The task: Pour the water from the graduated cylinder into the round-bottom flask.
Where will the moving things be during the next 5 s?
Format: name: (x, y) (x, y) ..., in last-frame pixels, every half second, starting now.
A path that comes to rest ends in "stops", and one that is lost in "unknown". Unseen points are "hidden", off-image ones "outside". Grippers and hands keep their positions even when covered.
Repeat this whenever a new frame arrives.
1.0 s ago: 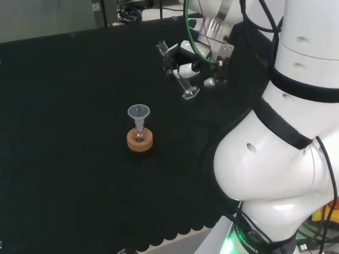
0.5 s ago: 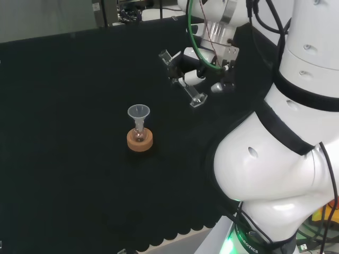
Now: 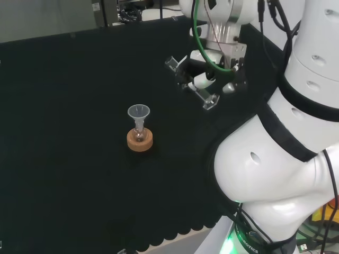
clear glass graduated cylinder: (191, 82) (196, 74) (190, 93) (182, 98) (192, 102) (194, 105) (190, 106) (185, 106) (182, 105) (181, 105) (179, 105)
robot's hand: (182, 87) (188, 79) (182, 99) (175, 105) (185, 109) (187, 113) (183, 115) (179, 114) (176, 114) stops

